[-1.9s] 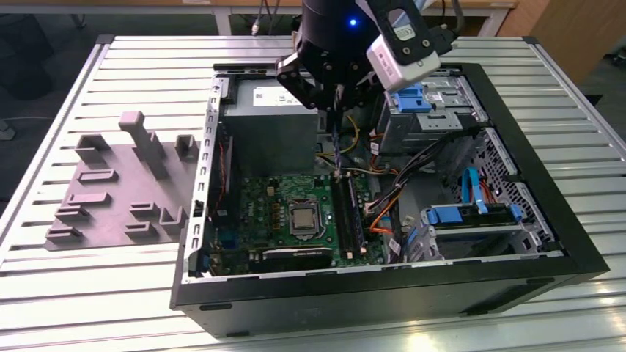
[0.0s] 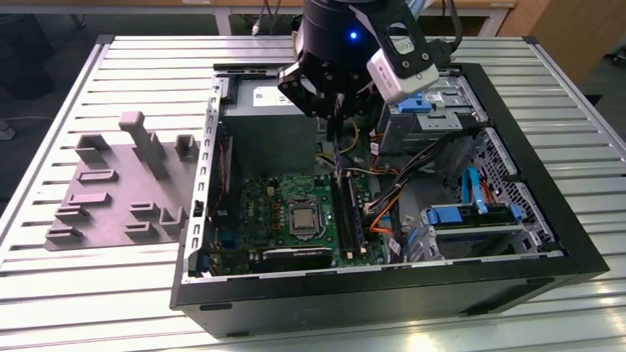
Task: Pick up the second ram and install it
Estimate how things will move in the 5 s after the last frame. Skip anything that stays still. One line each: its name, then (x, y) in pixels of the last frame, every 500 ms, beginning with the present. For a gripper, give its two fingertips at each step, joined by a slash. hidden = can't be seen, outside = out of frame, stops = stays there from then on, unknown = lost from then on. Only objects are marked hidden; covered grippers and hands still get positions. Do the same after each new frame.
RAM stick: (337, 150) (337, 155) (337, 160) (337, 162) (337, 162) (337, 163) (337, 165) (337, 167) stops
gripper: (335, 143)/(332, 143) (336, 148)/(332, 148) (335, 153)/(331, 153) (335, 153)/(332, 153) (335, 153)/(331, 153) (335, 154)/(331, 154) (335, 156)/(331, 156) stops

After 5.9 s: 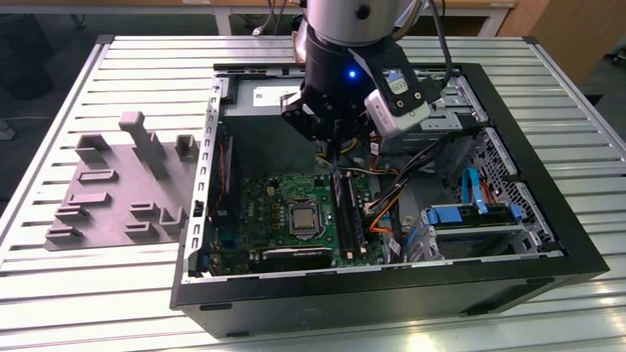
RAM stick: (336, 172) (337, 176) (337, 179) (337, 181) (337, 182) (337, 182) (336, 183) (336, 184) (336, 185) stops
gripper: (334, 161)/(331, 161) (335, 164)/(331, 164) (335, 168)/(331, 168) (334, 169)/(331, 169) (334, 169)/(331, 170) (334, 170)/(331, 170) (334, 171)/(331, 171) (334, 172)/(331, 172) (334, 173)/(331, 173) stops

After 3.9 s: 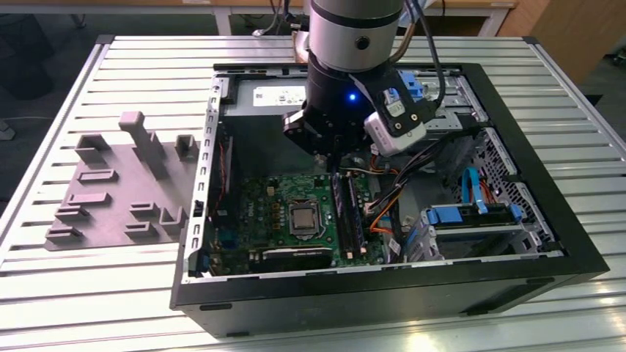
RAM stick: (336, 185) (336, 188) (336, 189) (335, 190) (335, 190) (336, 190) (339, 191) (339, 194) (340, 197) stops
gripper: (334, 173)/(331, 173) (334, 175)/(331, 175) (333, 178)/(330, 178) (333, 178)/(330, 178) (333, 178)/(330, 178) (333, 178)/(330, 178) (337, 178)/(334, 179) (337, 181)/(334, 181) (338, 185)/(335, 185) stops

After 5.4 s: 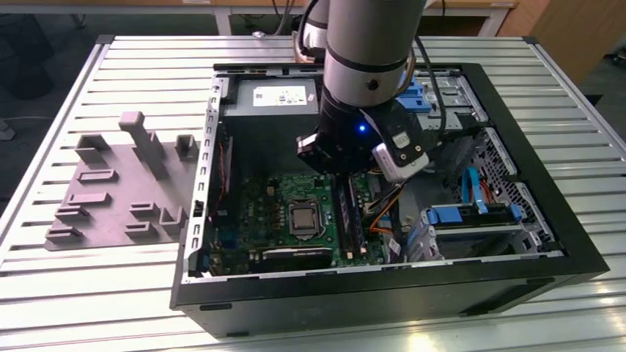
RAM stick: (344, 199) (344, 202) (344, 204) (343, 206) (343, 208) (343, 211) (342, 212) stops
gripper: (342, 188)/(339, 189) (341, 192)/(338, 192) (341, 195)/(338, 195) (341, 195)/(338, 195) (341, 198)/(338, 198) (341, 201)/(338, 201) (341, 203)/(338, 203) stops

